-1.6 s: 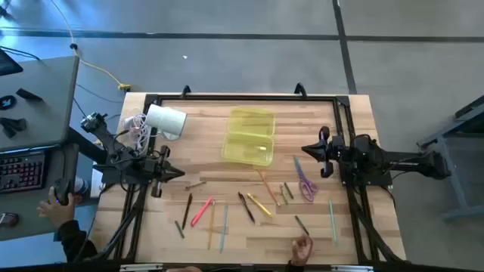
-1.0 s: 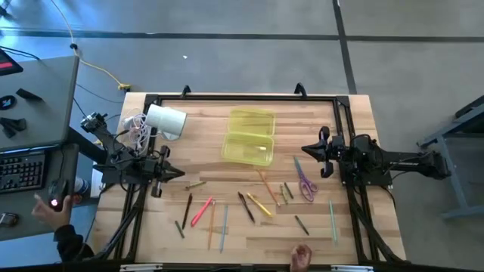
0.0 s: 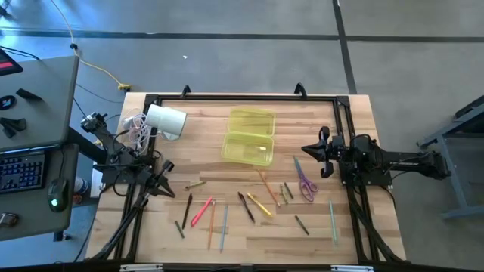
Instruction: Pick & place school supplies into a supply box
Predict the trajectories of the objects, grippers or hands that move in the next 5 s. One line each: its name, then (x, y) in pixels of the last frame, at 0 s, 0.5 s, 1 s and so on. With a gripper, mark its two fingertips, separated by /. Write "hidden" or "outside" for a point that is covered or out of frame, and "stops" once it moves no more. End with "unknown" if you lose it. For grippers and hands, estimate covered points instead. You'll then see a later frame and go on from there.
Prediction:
robot's left gripper: (174, 196)/(173, 198) (147, 217)/(144, 219) (172, 200)/(171, 202) (185, 172)/(184, 174) (184, 174)/(184, 176) (184, 163)/(184, 165) (178, 150)/(178, 152) (175, 143)/(175, 145) stops
robot's right gripper: (302, 149)/(302, 149) (302, 149)/(302, 149) (302, 145)/(302, 145) (302, 144)/(302, 144) (301, 144)/(301, 144) (304, 141)/(304, 141) (299, 137)/(299, 137) (291, 147)/(291, 147) (293, 140)/(293, 140) (296, 148)/(296, 148) (294, 154)/(294, 154)

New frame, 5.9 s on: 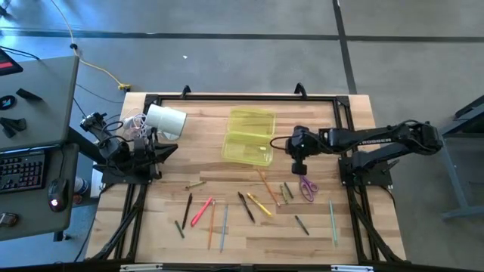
purple scissors: (305, 181) (305, 181) (305, 181) (305, 181) (305, 181) (304, 180) (299, 172) (296, 168) (297, 151) (273, 126) (256, 135)
robot's right gripper: (286, 154)/(286, 154) (293, 155)/(293, 153) (295, 164)/(295, 160) (309, 181)/(312, 177) (315, 185)/(317, 181) (315, 184)/(316, 180) (305, 174)/(306, 169) (302, 170)/(302, 166) (307, 157)/(307, 157) (269, 126)/(269, 126) (263, 137)/(263, 137)

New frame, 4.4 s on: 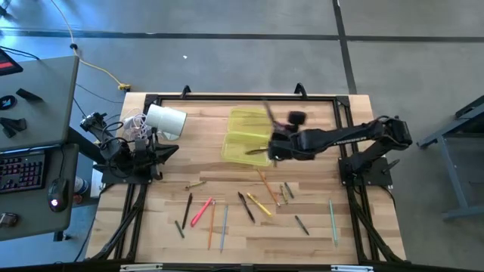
purple scissors: (277, 124) (256, 132) (256, 144) (255, 151) (255, 152) (251, 156) (247, 162) stops
yellow plastic supply box: (249, 137) (249, 137) (251, 139) (251, 140) (250, 140) (248, 143) (245, 147) stops
robot's left gripper: (178, 146)/(178, 148) (178, 146)/(178, 148) (178, 146)/(178, 148) (178, 146)/(178, 148) (178, 146)/(178, 148) (178, 146)/(178, 148) (178, 147)/(179, 149) (180, 156)/(179, 158) (192, 161)/(193, 164) (197, 174)/(201, 183) (197, 178)/(202, 186)
robot's right gripper: (284, 125)/(284, 125) (263, 135)/(263, 135) (264, 150)/(264, 150) (263, 148)/(262, 144) (249, 142)/(250, 139) (242, 148)/(241, 144) (237, 143)/(236, 139) (237, 141)/(237, 137) (256, 137)/(257, 132) (261, 141)/(262, 137) (261, 142)/(262, 138)

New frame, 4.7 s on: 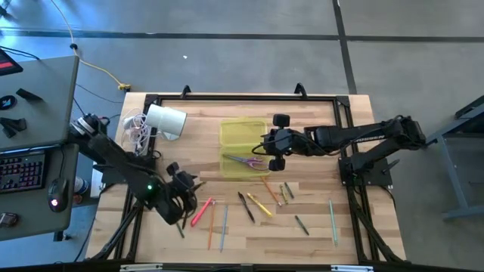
robot's left gripper: (198, 178)/(202, 186) (197, 175)/(202, 182) (201, 177)/(205, 184) (202, 181)/(202, 182) (210, 181)/(211, 181) (207, 179)/(211, 185) (209, 179)/(212, 183) (211, 182)/(211, 183) (210, 184)/(212, 186) (205, 182)/(207, 187) (184, 201)/(188, 204)
robot's right gripper: (261, 142)/(261, 137) (262, 142)/(262, 138) (266, 144)/(266, 139) (267, 147)/(267, 143) (268, 148)/(268, 143) (268, 156)/(267, 151) stops

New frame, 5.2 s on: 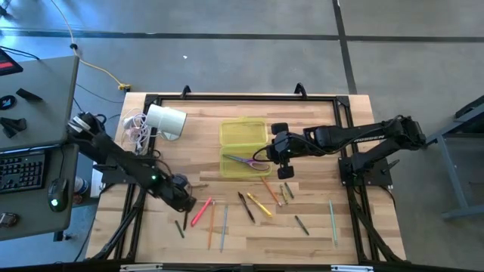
robot's left gripper: (183, 205)/(187, 207) (188, 204)/(192, 206) (193, 196)/(197, 199) (194, 197)/(198, 199) (198, 198)/(202, 200) (214, 191)/(216, 193) (217, 188)/(219, 190) (220, 188)/(222, 190) stops
robot's right gripper: (266, 155)/(266, 151) (266, 155)/(266, 151) (273, 174)/(270, 170) (291, 172)/(291, 169) (284, 156)/(286, 152) (279, 151)/(281, 147) (277, 141)/(279, 138) (293, 163)/(294, 160) (290, 185)/(292, 182) (287, 190)/(289, 187) (288, 185)/(288, 184)

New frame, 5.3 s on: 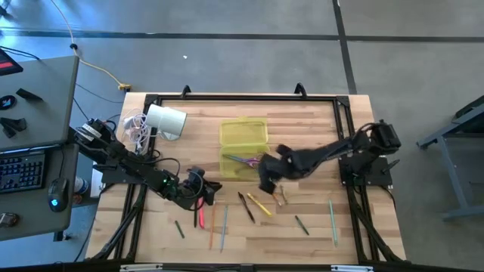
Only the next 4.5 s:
orange pencil: (271, 190) (271, 190) (271, 190) (271, 191) (271, 192) (271, 196) (268, 204) (268, 204) (266, 197) (259, 170)
robot's right gripper: (265, 165)/(265, 165) (251, 159)/(252, 157) (259, 173)/(261, 168) (271, 192)/(273, 187) (270, 198)/(272, 193) (275, 203)/(277, 200) (283, 212)/(283, 212) (281, 212)/(281, 212) (277, 204)/(277, 204) (263, 171)/(263, 171)

